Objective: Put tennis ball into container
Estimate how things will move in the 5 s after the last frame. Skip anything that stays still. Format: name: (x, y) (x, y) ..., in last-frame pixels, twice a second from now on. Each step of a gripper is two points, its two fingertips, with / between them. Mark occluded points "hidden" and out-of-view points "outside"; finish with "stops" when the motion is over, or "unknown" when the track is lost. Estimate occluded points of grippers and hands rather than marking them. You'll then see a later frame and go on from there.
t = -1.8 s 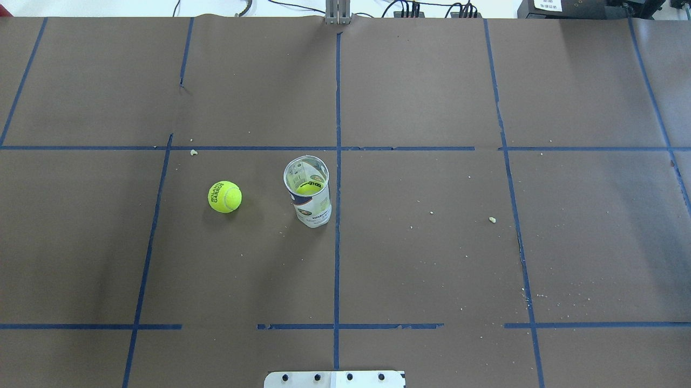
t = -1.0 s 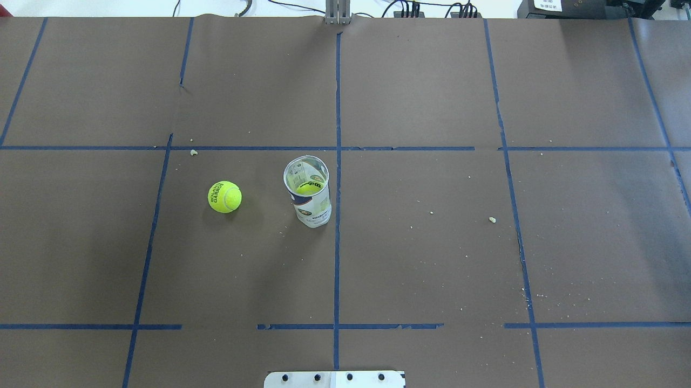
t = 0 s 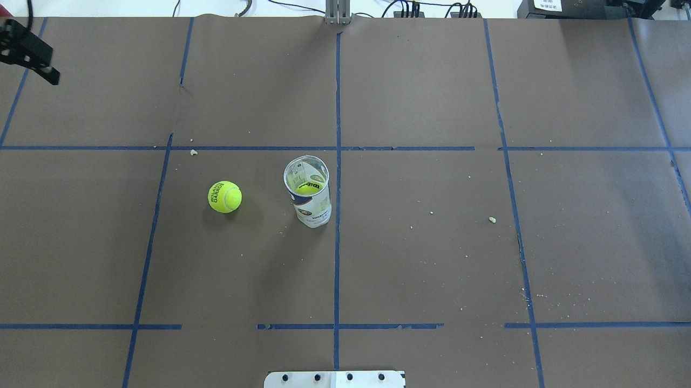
yellow tennis ball: (225, 196) (225, 196) (225, 196) (225, 196) (225, 196) (225, 196) (220, 191) (188, 162) (169, 145) (205, 144) (251, 147)
robot's left gripper: outside/(54, 81) (108, 127)/(157, 132) (170, 166)/(213, 166) (196, 190)/(235, 189) (202, 199)/(241, 199) (205, 200)/(243, 199) (214, 197)/(241, 197) (180, 167)/(212, 167) (150, 147)/(190, 146) (218, 142)/(259, 136) (269, 158)/(306, 151)

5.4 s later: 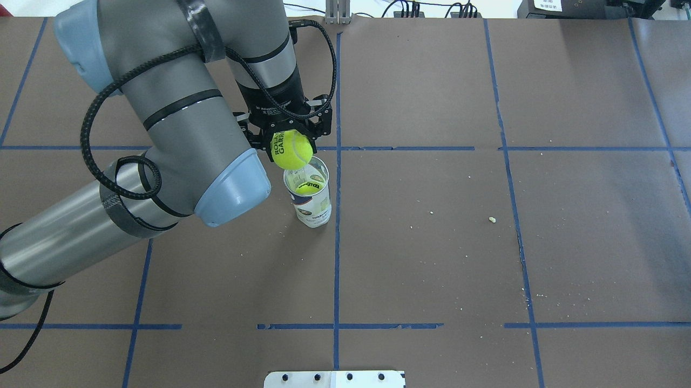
yellow tennis ball: (292, 149) (298, 158) (306, 176) stops
robot's left gripper: (275, 159)/(312, 152) (282, 167)/(318, 161) (278, 168)/(325, 160) (273, 167)/(326, 159) (222, 145)/(274, 146) (95, 84)/(141, 96) outside outside outside stops

